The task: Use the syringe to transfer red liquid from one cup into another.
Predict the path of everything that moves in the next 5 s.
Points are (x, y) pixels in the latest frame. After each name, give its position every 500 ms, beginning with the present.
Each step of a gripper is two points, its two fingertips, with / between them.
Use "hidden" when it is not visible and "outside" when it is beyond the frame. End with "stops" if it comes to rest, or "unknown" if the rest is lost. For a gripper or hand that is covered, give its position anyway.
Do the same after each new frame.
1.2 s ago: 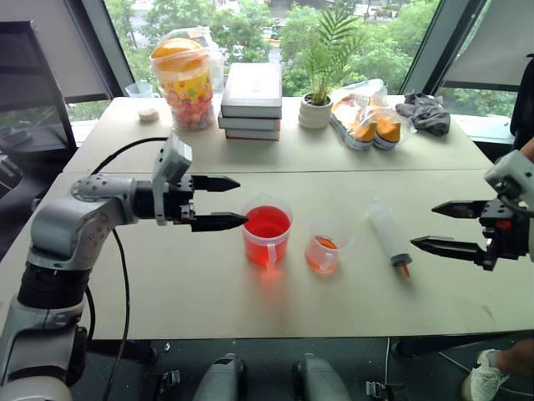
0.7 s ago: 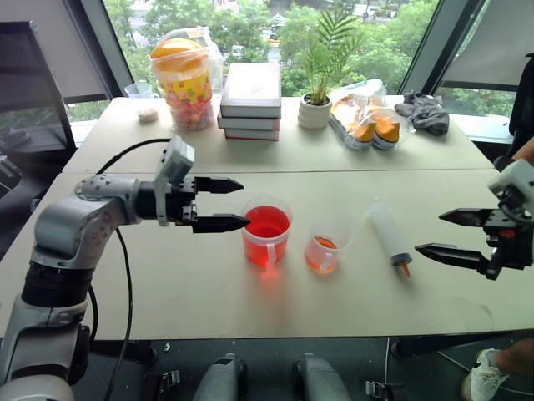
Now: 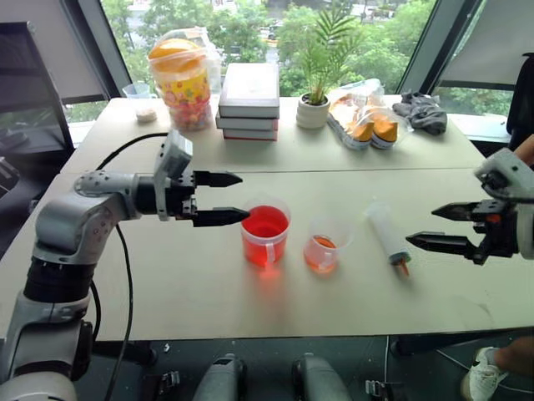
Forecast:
large clear syringe: (390, 236) (390, 236) (391, 236) (395, 235) (351, 214) (306, 194) (270, 182) (268, 195) (270, 194) (271, 191) (269, 188)
left gripper: (243, 180)/(250, 214) (256, 178)/(264, 213) (258, 181)/(267, 216) (257, 184)/(268, 219) (251, 171)/(260, 205) (244, 158)/(252, 192) (245, 144)/(251, 178) (267, 141)/(272, 166) (277, 153)/(280, 160) (278, 147)/(281, 154) (277, 140)/(280, 149)
right gripper: (431, 212)/(406, 238) (387, 222)/(382, 228) (377, 221)/(371, 231) (381, 212)/(374, 230) (343, 196)/(331, 212) (304, 180)/(287, 195) (273, 171)/(252, 185) (270, 184)/(251, 198) stops

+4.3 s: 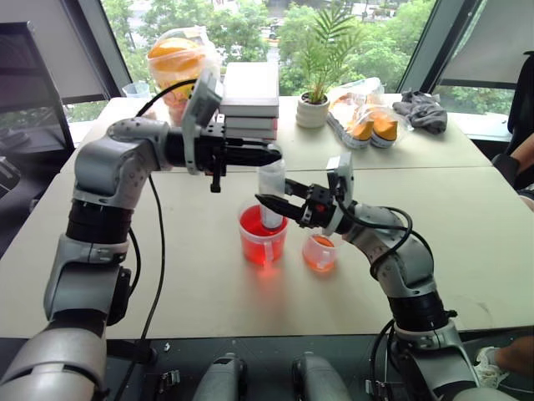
large clear syringe: (271, 192) (270, 189) (268, 186) (269, 177) (316, 112) (341, 171) (340, 180) (340, 180) (338, 186) (337, 191) (334, 193)
left gripper: (279, 150)/(282, 156) (277, 143)/(280, 151) (276, 135)/(279, 146) (258, 128)/(264, 160) (253, 129)/(258, 160) (292, 123)/(293, 155) (348, 106)/(351, 139) (358, 123)/(360, 129) (355, 137)/(356, 145) (351, 144)/(353, 152) (289, 152)/(289, 184)
right gripper: (274, 180)/(255, 195) (272, 182)/(253, 196) (271, 183)/(252, 197) (270, 174)/(252, 189) (318, 112)/(290, 127) (344, 165)/(320, 179) (340, 173)/(317, 185) (340, 174)/(317, 187) (339, 176)/(316, 190) (338, 180)/(316, 194) (337, 180)/(313, 193)

